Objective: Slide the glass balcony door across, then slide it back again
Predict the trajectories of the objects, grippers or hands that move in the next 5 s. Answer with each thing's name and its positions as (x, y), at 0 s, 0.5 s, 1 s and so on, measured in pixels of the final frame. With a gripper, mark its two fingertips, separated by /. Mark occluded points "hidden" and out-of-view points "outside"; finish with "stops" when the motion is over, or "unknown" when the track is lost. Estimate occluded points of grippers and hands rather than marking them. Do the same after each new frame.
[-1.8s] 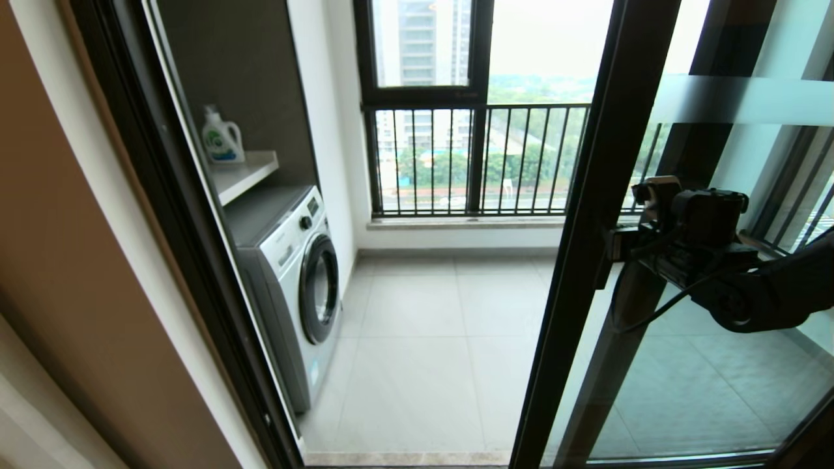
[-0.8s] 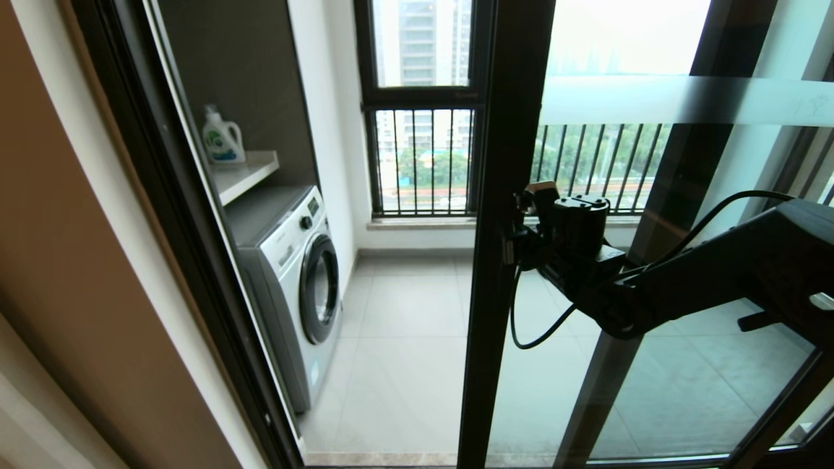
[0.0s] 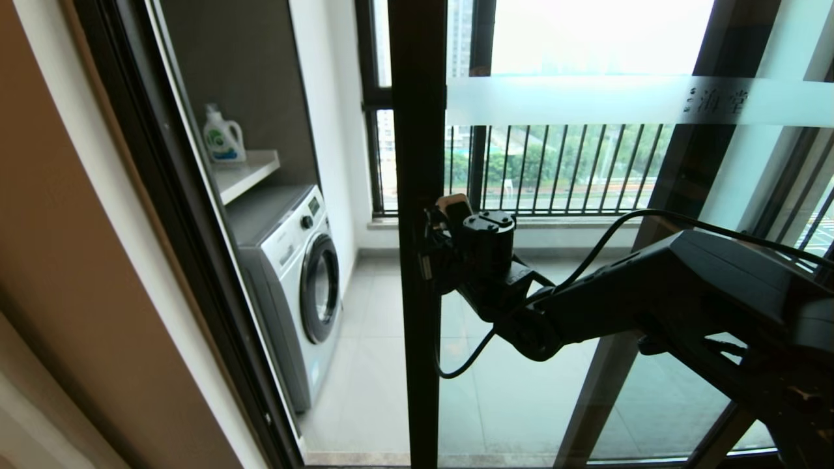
black-framed sliding glass door: (620, 228) (604, 225) (588, 221) stops
right gripper: (426, 238)/(433, 234) (464, 233)/(470, 229) (502, 228)/(508, 224) outside outside outside outside outside outside outside outside

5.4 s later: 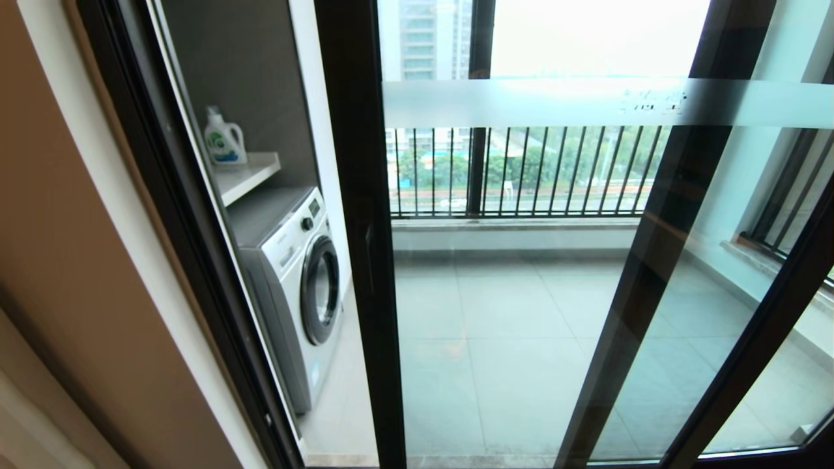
black-framed sliding glass door: (585, 221) (585, 221) (585, 221) (585, 221) (585, 221) (585, 221) (585, 221) (581, 221) (566, 219) (539, 217) (517, 216)
left gripper: outside outside outside (282, 217)/(288, 219) (344, 223)/(351, 224) (372, 233)/(378, 235) (375, 244)/(381, 246) (368, 249)/(375, 251) (348, 252)/(355, 254) (314, 257)/(320, 259) (285, 259)/(291, 261)

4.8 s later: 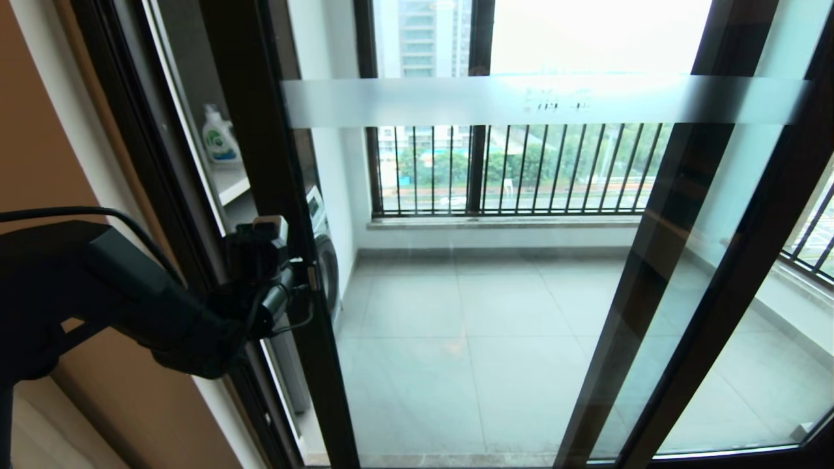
black-framed sliding glass door: (524, 216) (507, 216) (490, 215) (472, 215) (453, 215) stops
left gripper: (293, 261)/(300, 262) (272, 258)/(278, 259) (250, 255)/(256, 256) (230, 255)/(236, 256) (211, 257)/(218, 258) (207, 259)/(214, 260) (205, 258)/(211, 259) (204, 257)/(210, 258) (188, 261)/(195, 263) (166, 268)/(172, 270) (143, 274)/(149, 277)

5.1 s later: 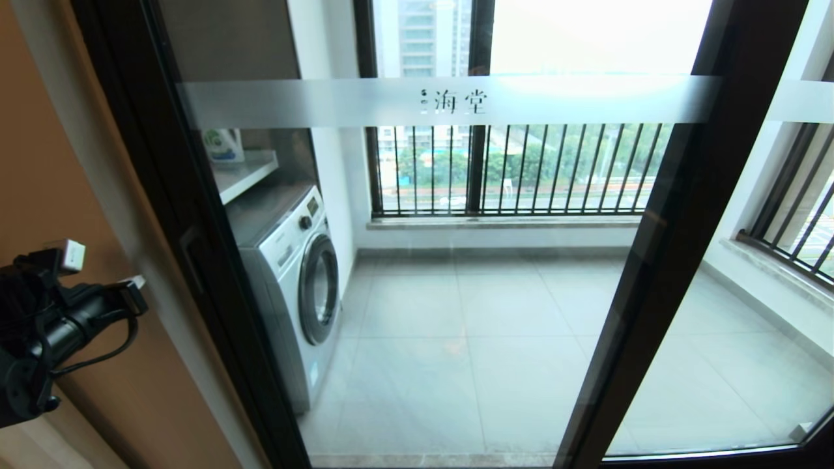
left gripper: (137, 276)/(143, 279) (153, 276)/(160, 278) (169, 275)/(176, 278) (178, 276)/(185, 279) (187, 277)/(193, 280) (198, 274)/(204, 276) (210, 268)/(216, 270) (215, 256)/(221, 259) (206, 248)/(212, 250) (171, 249)/(176, 253) (76, 263)/(84, 270)

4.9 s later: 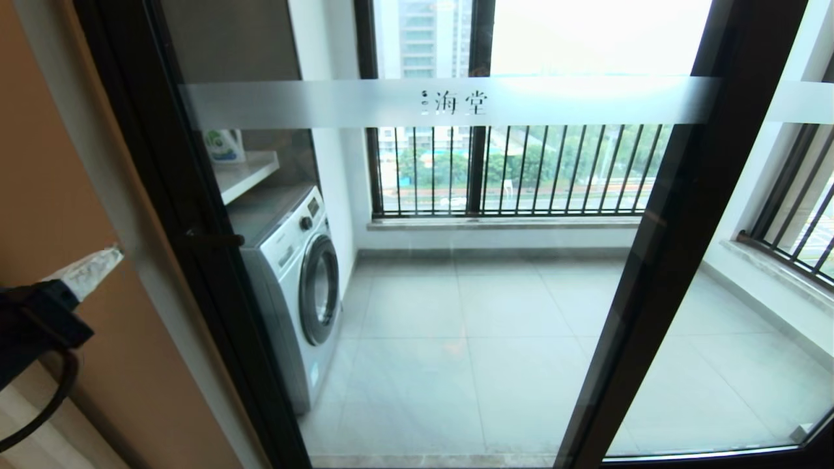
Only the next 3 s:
left gripper: (116, 248)/(123, 253) (36, 279)/(46, 288) outside outside outside outside outside

